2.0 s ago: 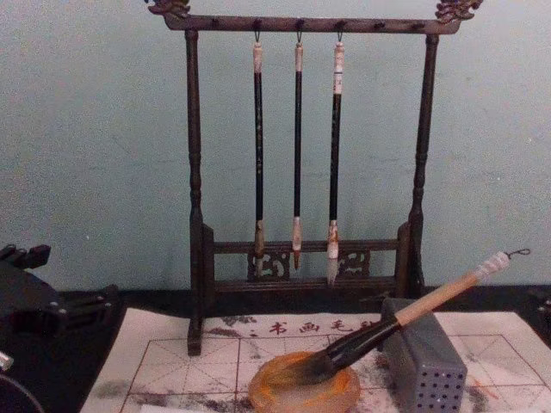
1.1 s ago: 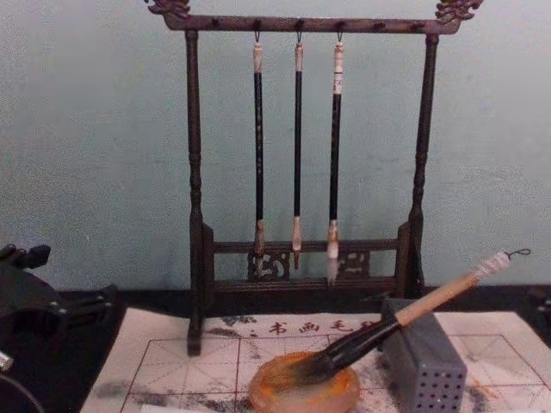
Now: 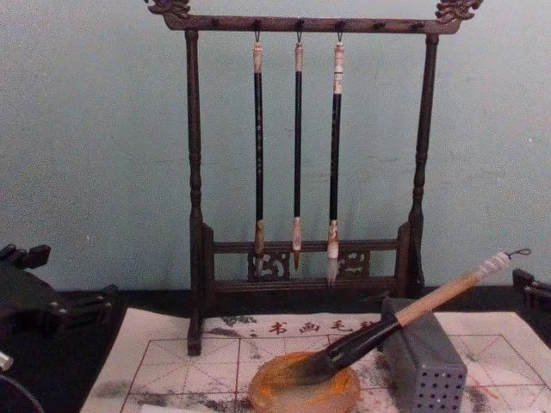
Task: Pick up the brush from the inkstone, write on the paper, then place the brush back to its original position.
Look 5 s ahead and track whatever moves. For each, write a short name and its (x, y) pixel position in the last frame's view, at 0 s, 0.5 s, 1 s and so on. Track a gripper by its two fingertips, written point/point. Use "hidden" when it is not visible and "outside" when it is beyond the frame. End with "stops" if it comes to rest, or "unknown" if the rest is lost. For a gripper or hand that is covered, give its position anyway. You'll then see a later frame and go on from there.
robot's right gripper: (520, 275)/outside (509, 270)/outside (482, 265)/(526, 284) (460, 253)/(494, 281) (463, 247)/(489, 284) (460, 249)/(484, 286) (461, 249)/(485, 286) (459, 248)/(481, 289) (462, 242)/(479, 291) (449, 253)/(470, 302) (449, 249)/(470, 299)

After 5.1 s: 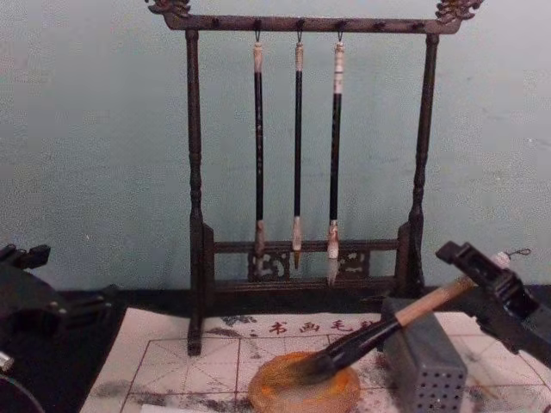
large calligraphy brush with wooden handle: (387, 326) (387, 326) (387, 326) (387, 326) (388, 325) (388, 325) (391, 315) (397, 299) (405, 299) (416, 316) (430, 336)
robot's right gripper: (449, 250)/(470, 299) (449, 249)/(470, 299) (449, 249)/(470, 299) (452, 258)/(465, 289) (459, 271)/(463, 280) (459, 271)/(463, 280) (462, 265)/(465, 275) (471, 242)/(474, 252) (474, 233)/(477, 243) (487, 236)/(490, 246) (496, 247)/(498, 256)

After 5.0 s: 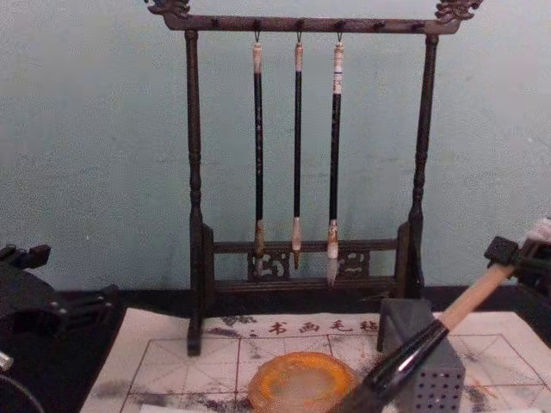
large calligraphy brush with wooden handle: (430, 336) (419, 349) (405, 350) (393, 354) (384, 358) (389, 361) (403, 365) (420, 360) (430, 341) (424, 309) (410, 296)
robot's right gripper: (496, 247)/(498, 256) (479, 251)/(482, 259) (459, 251)/(463, 257) (440, 249)/(444, 255) (431, 257)/(435, 263) (434, 260)/(439, 266) (448, 266)/(453, 271) (471, 263)/(476, 269) (483, 245)/(487, 252) (488, 225)/(492, 233) (471, 222)/(476, 230)

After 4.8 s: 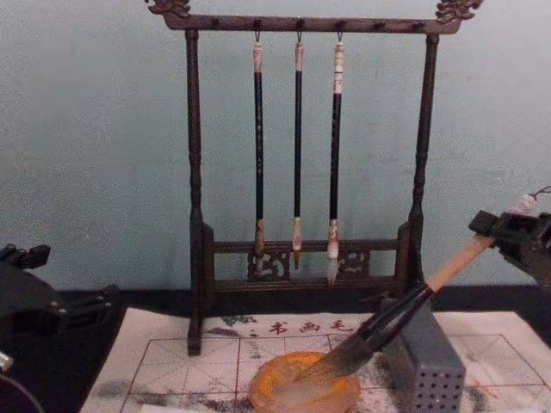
large calligraphy brush with wooden handle: (418, 295) (398, 298) (385, 301) (382, 312) (382, 318) (384, 323) (387, 328) stops
robot's right gripper: (481, 220)/(486, 229) (456, 226)/(461, 234) (444, 232)/(450, 240) (443, 243)/(448, 251) (444, 252)/(450, 260) (447, 258)/(452, 267) (454, 266)/(459, 275) (455, 273)/(460, 282) (454, 272)/(460, 281) (449, 267)/(460, 286) (442, 255)/(467, 296)

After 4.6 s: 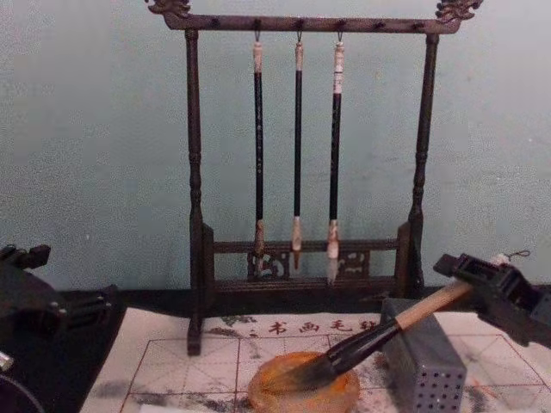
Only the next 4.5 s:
robot's right gripper: (447, 264)/(462, 288) (442, 253)/(469, 298) (445, 250)/(472, 295) (470, 280)/(506, 313) (512, 306)/outside (521, 302)/outside stops

